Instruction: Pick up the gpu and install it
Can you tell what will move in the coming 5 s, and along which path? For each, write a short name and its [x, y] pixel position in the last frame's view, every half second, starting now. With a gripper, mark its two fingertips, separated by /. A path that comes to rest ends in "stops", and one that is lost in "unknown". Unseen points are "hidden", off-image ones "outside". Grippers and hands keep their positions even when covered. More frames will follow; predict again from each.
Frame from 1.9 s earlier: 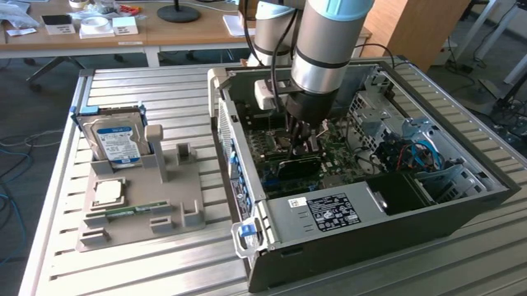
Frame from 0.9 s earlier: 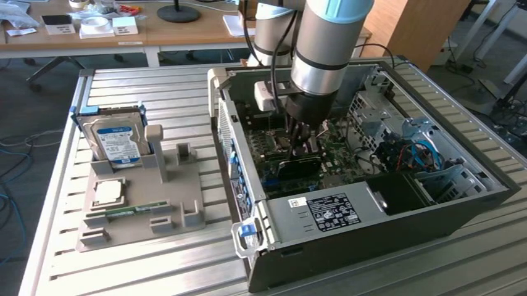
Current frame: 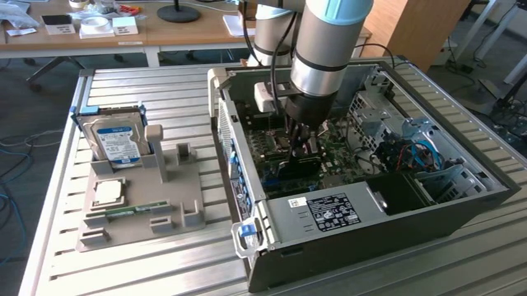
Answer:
gripper: [292, 159]/[292, 159] [292, 159]/[292, 159] [292, 159]/[292, 159] [292, 159]/[292, 160] [292, 159]/[292, 160] [291, 160]/[292, 160] [292, 159]/[292, 160] [293, 155]/[293, 156] [294, 149]/[294, 150] [297, 138]/[297, 138] [299, 132]/[299, 132]

